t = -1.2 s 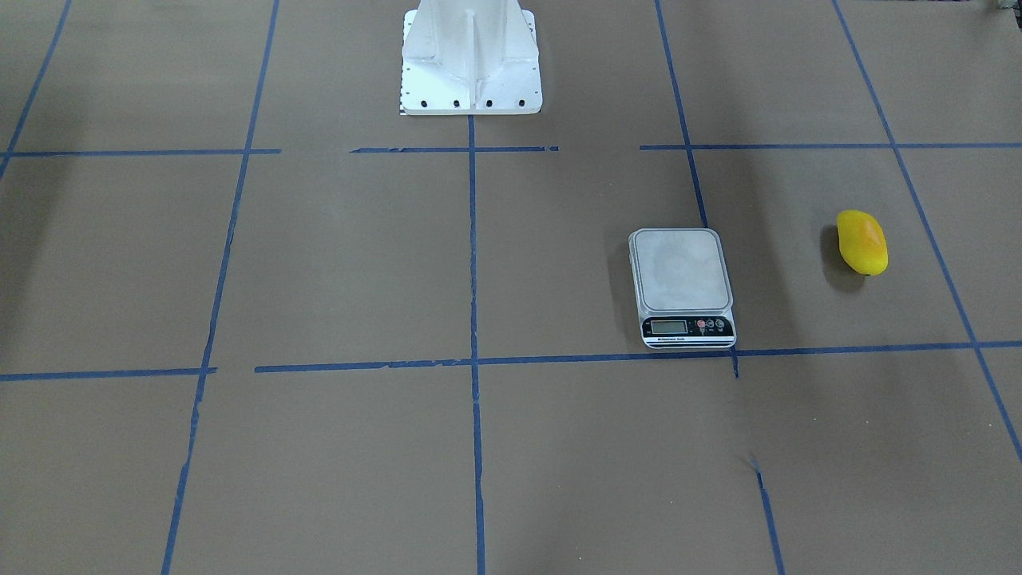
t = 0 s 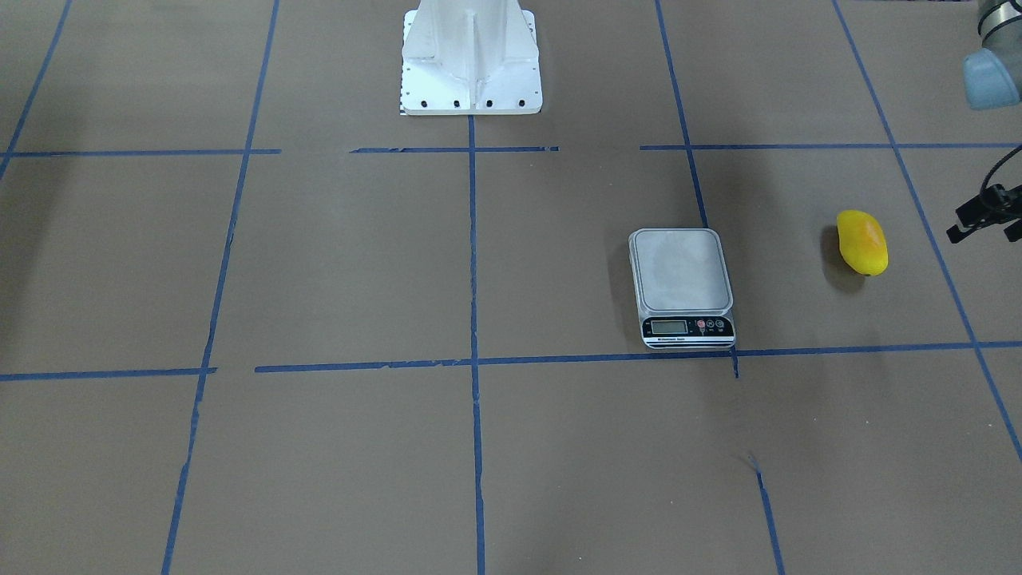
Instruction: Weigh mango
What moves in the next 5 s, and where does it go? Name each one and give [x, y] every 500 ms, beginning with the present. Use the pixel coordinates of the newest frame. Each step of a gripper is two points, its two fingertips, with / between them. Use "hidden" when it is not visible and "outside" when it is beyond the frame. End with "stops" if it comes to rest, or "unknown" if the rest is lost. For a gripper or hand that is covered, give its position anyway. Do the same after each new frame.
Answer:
yellow mango: [862, 241] [862, 241] [862, 241] [862, 241] [860, 239] [856, 235] [846, 231] [812, 227] [752, 242] [695, 259] [699, 259]
robot's left gripper: [1004, 237]/[951, 238] [936, 249]/[883, 249] [916, 244]/[863, 244] [905, 239]/[854, 237] [890, 244]/[841, 241] [876, 245]/[835, 243] [856, 230]/[824, 227] [829, 220]/[794, 218] [751, 256]/[715, 259] [706, 258]/[672, 260] [713, 261]/[680, 263]

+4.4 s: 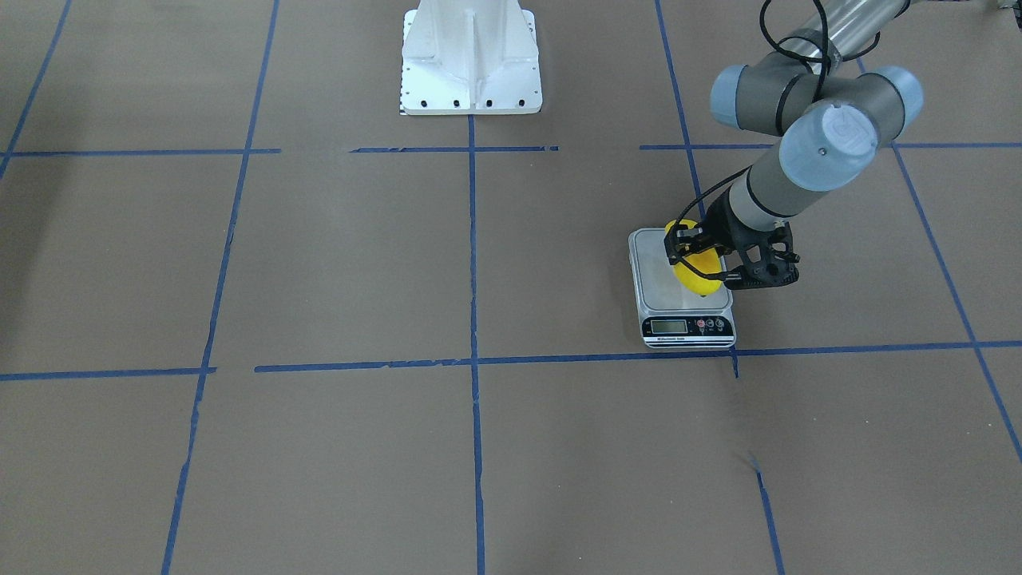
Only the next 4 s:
robot's left gripper: [707, 258]/[673, 260] [712, 260]/[679, 262] [720, 259]/[676, 261] [752, 249]/[698, 253] [878, 249]/[813, 246] outside/[962, 224] outside outside outside

